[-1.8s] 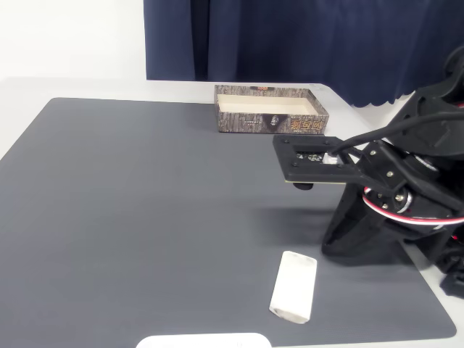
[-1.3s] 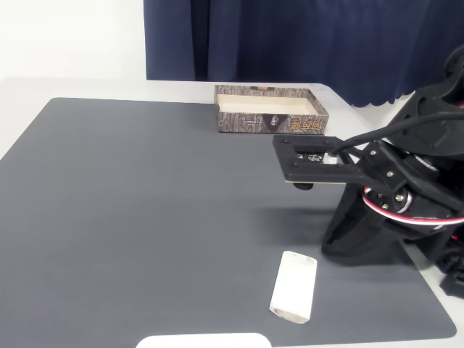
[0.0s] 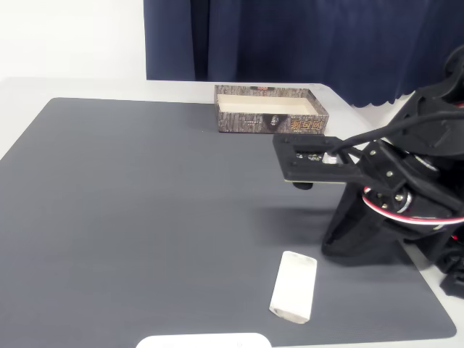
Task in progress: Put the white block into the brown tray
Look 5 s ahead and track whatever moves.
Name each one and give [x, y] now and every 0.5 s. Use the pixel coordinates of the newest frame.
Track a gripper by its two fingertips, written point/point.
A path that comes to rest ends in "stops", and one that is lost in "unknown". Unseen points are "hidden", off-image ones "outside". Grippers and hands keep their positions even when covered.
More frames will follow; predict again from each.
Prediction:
gripper: [342, 256]/[342, 256] [357, 246]/[357, 246] [345, 235]/[345, 235] [314, 262]/[314, 262] [305, 268]/[305, 268] [298, 273]/[298, 273] [297, 264]/[297, 264] [294, 264]/[311, 267] [284, 262]/[327, 272] [273, 269]/[320, 282] [276, 271]/[320, 283]

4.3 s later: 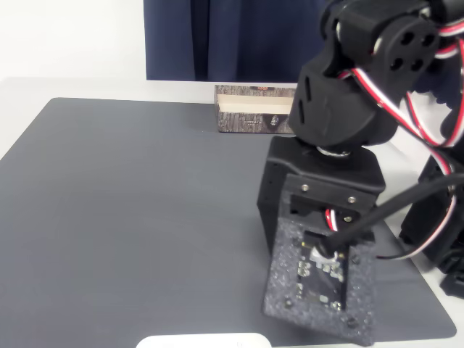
white block: hidden hidden hidden hidden hidden hidden [264, 255] [238, 201] [242, 133] [257, 89] [264, 87]
gripper: [279, 268]/[326, 280] [276, 271]/[322, 284] [276, 277]/[319, 291] [276, 278]/[316, 292] [277, 281]/[314, 294] [280, 283]/[308, 293] [264, 258]/[285, 270] [232, 199]/[246, 215] [242, 124]/[243, 135] [259, 83]/[258, 90] [270, 78]/[269, 85]

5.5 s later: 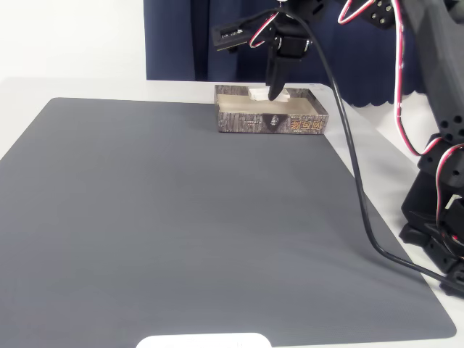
white block: [269, 94] [264, 103] [262, 109] stops
gripper: [268, 90]/[271, 96] [263, 96]/[266, 103] [263, 104]/[266, 111] [261, 102]/[264, 112] [261, 100]/[264, 115] [257, 92]/[258, 93] [264, 90]/[264, 90] [315, 158]/[315, 158] [341, 219]/[341, 219] [321, 240]/[321, 240] [311, 242]/[311, 242]

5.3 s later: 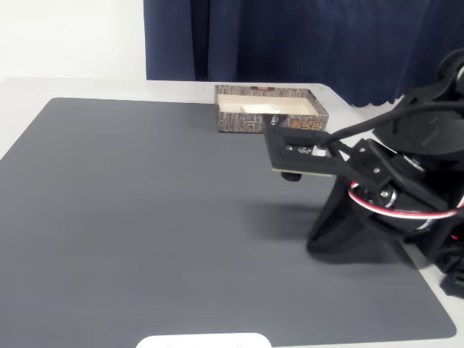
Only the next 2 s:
gripper: [315, 247]/[315, 247] [331, 251]/[332, 253] [334, 253]/[336, 255] stops

